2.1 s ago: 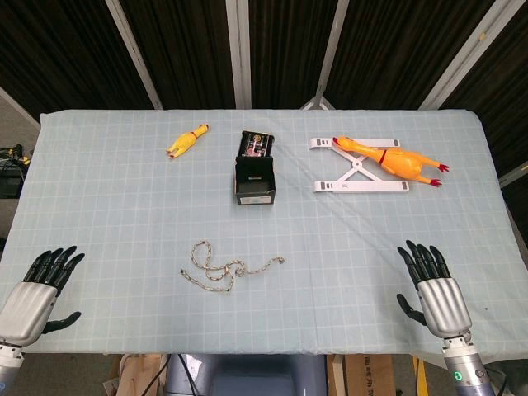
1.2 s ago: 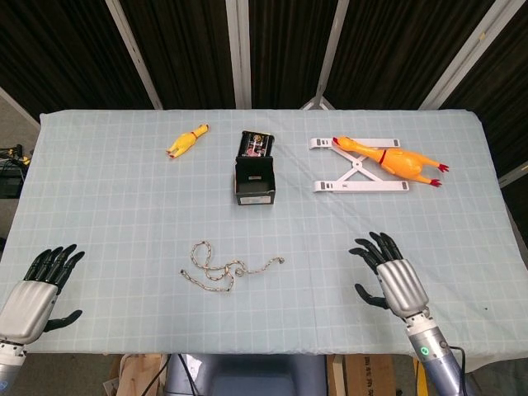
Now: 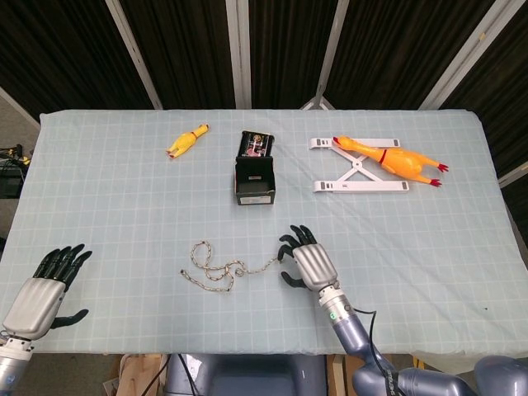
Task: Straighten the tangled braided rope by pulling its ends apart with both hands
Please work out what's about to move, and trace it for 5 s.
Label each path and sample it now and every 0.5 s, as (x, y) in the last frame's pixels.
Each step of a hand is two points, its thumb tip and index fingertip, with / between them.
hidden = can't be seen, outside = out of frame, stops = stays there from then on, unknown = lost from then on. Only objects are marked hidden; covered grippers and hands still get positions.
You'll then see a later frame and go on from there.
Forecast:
braided rope: (224, 268) (224, 268) (224, 268) (224, 268) (224, 268) (224, 268) (225, 268) (231, 267) (234, 268) stops
left robot hand: (87, 311)/(91, 252) (89, 311)/(93, 252) (88, 310)/(91, 251) (87, 309)/(90, 250) (87, 309)/(89, 249) (86, 309)/(89, 249) (86, 308)/(88, 248) (93, 307)/(96, 248) (134, 295)/(144, 260) (170, 291)/(180, 270) (190, 289)/(196, 277)
right robot hand: (282, 273)/(280, 261) (274, 271)/(271, 260) (271, 271)/(270, 261) (268, 269)/(267, 261) (268, 269)/(268, 261) (269, 269)/(269, 264) (270, 269)/(271, 265) (282, 265)/(282, 262) (284, 271)/(284, 268) (288, 272)/(288, 268) (290, 270)/(290, 267)

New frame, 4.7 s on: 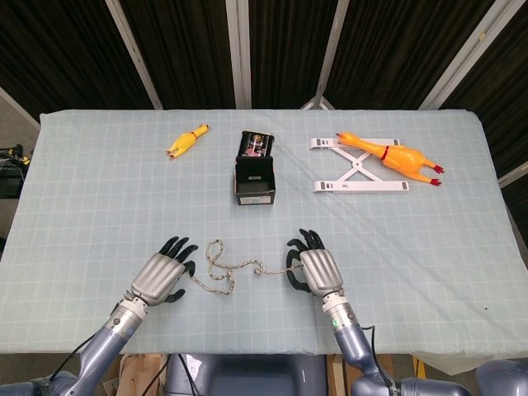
braided rope: (237, 267) (238, 267) (240, 267) (242, 267) (242, 267) (241, 267) (243, 262) (245, 255) (245, 248) (245, 248) (248, 252)
left robot hand: (183, 291)/(191, 276) (194, 288)/(200, 278) (199, 287)/(202, 281) (202, 286)/(203, 283) (201, 285)/(202, 282) (197, 281)/(198, 279) (179, 265)/(180, 262) (154, 250)/(155, 247) (114, 245)/(114, 241) (97, 252)/(98, 249) (98, 259)/(99, 256)
right robot hand: (289, 271)/(289, 267) (290, 270)/(290, 266) (292, 268)/(292, 265) (293, 267)/(294, 264) (293, 267)/(294, 264) (295, 268)/(295, 265) (311, 261)/(311, 257) (333, 251)/(333, 248) (370, 240)/(371, 237) (388, 239)/(389, 236) (393, 242)/(394, 239)

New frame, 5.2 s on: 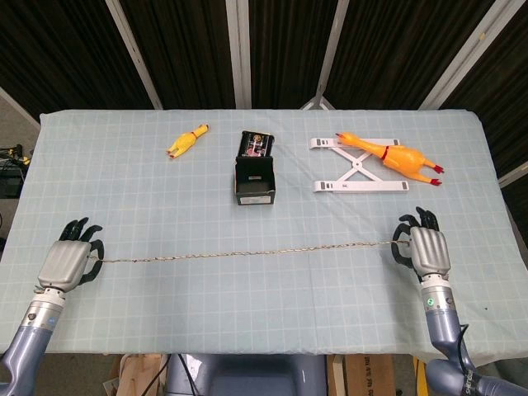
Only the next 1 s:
braided rope: (249, 253) (253, 258) (238, 264)
left robot hand: (100, 262)/(101, 258) (104, 266)/(105, 263) (103, 279)/(106, 257)
right robot hand: (394, 243)/(394, 240) (395, 250)/(396, 246) (397, 255)/(399, 227)

